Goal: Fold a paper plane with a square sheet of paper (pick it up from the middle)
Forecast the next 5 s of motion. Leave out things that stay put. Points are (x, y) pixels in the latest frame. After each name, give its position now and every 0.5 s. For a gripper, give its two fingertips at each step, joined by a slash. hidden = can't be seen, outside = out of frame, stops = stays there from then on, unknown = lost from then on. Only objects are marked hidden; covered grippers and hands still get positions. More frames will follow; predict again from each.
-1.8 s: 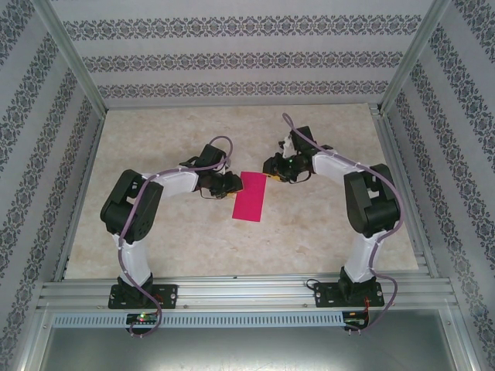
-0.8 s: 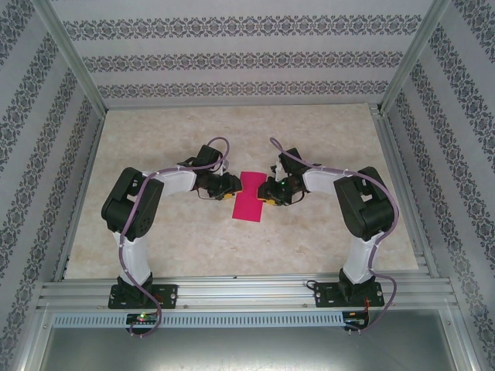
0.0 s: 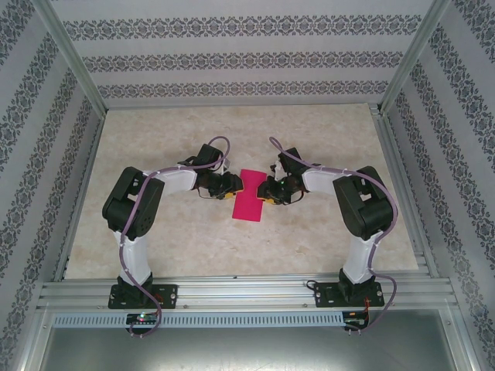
robot's left gripper: (235, 193)/(242, 190) (236, 192)/(245, 188) (236, 192)/(245, 188) (237, 192)/(245, 188) (241, 191)/(247, 187) (245, 190)/(245, 189) (246, 187)/(246, 187) (246, 188)/(246, 187) (237, 190)/(245, 186) (237, 199)/(241, 197) (242, 204)/(244, 204)
robot's right gripper: (258, 197)/(263, 200) (259, 198)/(264, 200) (259, 198)/(264, 200) (259, 198)/(263, 201) (258, 198)/(263, 200) (259, 192)/(267, 195) (229, 217)/(242, 209) (238, 207)/(246, 202) (248, 200)/(248, 200) stops

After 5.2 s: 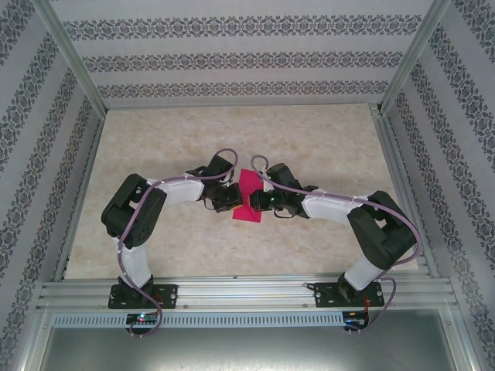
robot's left gripper: (241, 205)/(241, 205) (237, 205)/(238, 205) (230, 202)/(239, 198) (238, 201)/(247, 193) (241, 193)/(242, 192) (241, 192)/(241, 192) (241, 193)/(242, 192) (242, 192)/(243, 192) (226, 193)/(236, 187) (236, 209)/(239, 207) (236, 214)/(239, 213)
robot's right gripper: (251, 201)/(251, 201) (250, 201)/(251, 201) (248, 200)/(249, 200) (245, 201)/(246, 201) (243, 204)/(247, 202) (248, 207)/(256, 201) (232, 210)/(242, 202) (241, 207)/(241, 206) (248, 200)/(248, 200) (252, 202)/(252, 202) (254, 203)/(254, 203)

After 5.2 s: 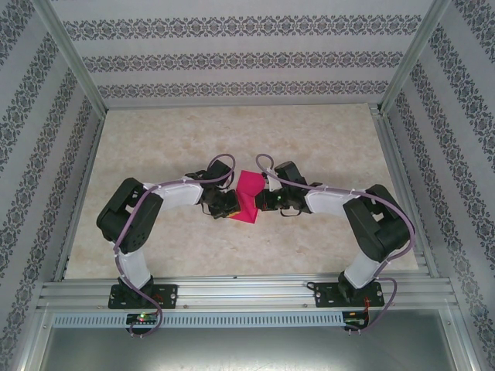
robot's left gripper: (236, 213)/(238, 212) (236, 212)/(239, 212) (236, 213)/(238, 212) (236, 213)/(238, 212) (236, 213)/(239, 212) (241, 196)/(241, 196) (248, 194)/(249, 194) (247, 198)/(247, 198) stops
robot's right gripper: (256, 203)/(256, 203) (256, 203)/(257, 203) (257, 203)/(257, 203) (257, 203)/(257, 203) (256, 203)/(257, 203) (256, 203)/(257, 203) (256, 203)/(257, 203) (256, 202)/(256, 202) (254, 202)/(257, 202) (253, 195)/(255, 196) (247, 208)/(247, 208)

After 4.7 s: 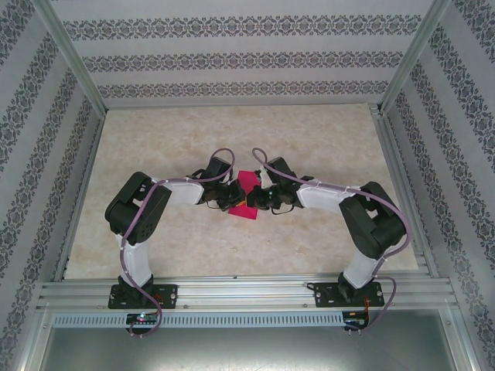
robot's right gripper: (247, 204)/(248, 204) (246, 207)/(247, 207) (246, 205)/(248, 206) (247, 203)/(248, 203) (246, 209)/(247, 209) (246, 211)/(247, 212) (247, 214)/(249, 214) (256, 221)/(258, 221) (250, 207)/(252, 208) (250, 215)/(251, 215) (250, 215)/(250, 215)

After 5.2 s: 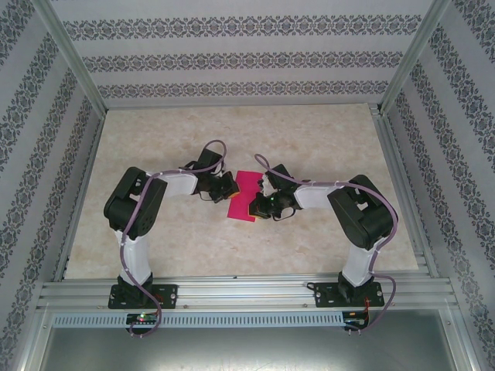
robot's left gripper: (238, 192)/(238, 192) (230, 185)/(231, 185) (242, 197)/(243, 197) (242, 197)/(243, 197) (242, 197)/(242, 197) (242, 197)/(242, 197) (241, 197)/(243, 196) (242, 198)/(243, 197) (231, 190)/(232, 189) (240, 189)/(242, 188) (242, 199)/(243, 199)

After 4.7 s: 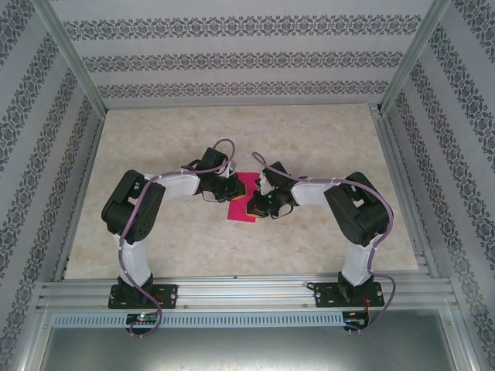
folded red paper: (244, 197) (244, 197) (244, 197) (244, 197) (244, 197) (244, 196) (249, 188) (268, 171) (287, 184) (258, 202) (257, 203)
robot's left gripper: (244, 195)/(246, 194) (242, 199)/(243, 198) (242, 199)/(244, 198) (242, 197)/(244, 196) (241, 198)/(243, 197) (241, 198)/(243, 197) (233, 185)/(236, 184) (206, 177)/(213, 174) (181, 182)/(192, 176) (177, 185)/(189, 177) (213, 190)/(224, 184)
robot's right gripper: (247, 214)/(247, 214) (251, 218)/(251, 218) (258, 210)/(264, 212) (255, 200)/(260, 204) (251, 198)/(257, 202) (249, 197)/(253, 200) (249, 199)/(250, 199) (271, 177)/(271, 177) (287, 187)/(289, 186) (234, 205)/(243, 203) (250, 208)/(252, 209)

